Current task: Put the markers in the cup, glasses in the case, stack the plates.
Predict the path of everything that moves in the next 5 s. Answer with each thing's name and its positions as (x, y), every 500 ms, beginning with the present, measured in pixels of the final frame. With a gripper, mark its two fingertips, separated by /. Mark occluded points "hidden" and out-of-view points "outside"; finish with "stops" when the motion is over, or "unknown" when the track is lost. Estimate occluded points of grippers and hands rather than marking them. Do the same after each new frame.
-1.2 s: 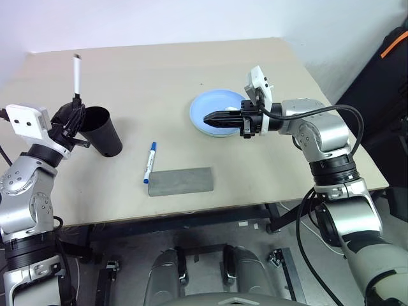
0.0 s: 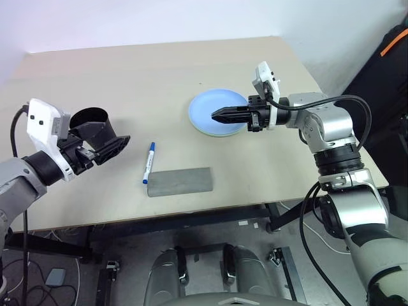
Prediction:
white marker with blue cap: (150, 163) (150, 163) (150, 163) (151, 162) (152, 162) (149, 162) (154, 152) (156, 105) (99, 69) (83, 81) (92, 119)
left gripper: (105, 125)/(130, 136) (122, 145)/(146, 151) (131, 153)/(151, 157) (137, 158)/(155, 160) (144, 161)/(156, 163) (145, 163)/(151, 165) (150, 155)/(155, 156) (152, 112)/(158, 114) (97, 79)/(105, 80) (81, 89)/(90, 91) (69, 90)/(99, 95)
right gripper: (212, 114)/(212, 117) (215, 113)/(215, 116) (220, 113)/(220, 116) (222, 113)/(222, 116) (221, 113)/(221, 116) (219, 112)/(219, 115) (218, 112)/(218, 115) (223, 111)/(223, 114) stops

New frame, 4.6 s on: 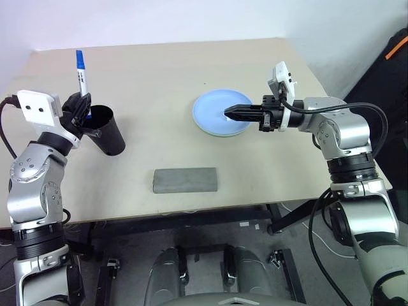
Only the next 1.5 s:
white marker with blue cap: (83, 85) (94, 128) (103, 126) (101, 128)
left gripper: (80, 93)/(89, 94) (66, 89)/(102, 96) (76, 104)/(108, 113) (84, 133)/(110, 149)
right gripper: (224, 111)/(224, 114) (224, 111)/(224, 114) (225, 112)/(225, 115) (248, 122)/(245, 133)

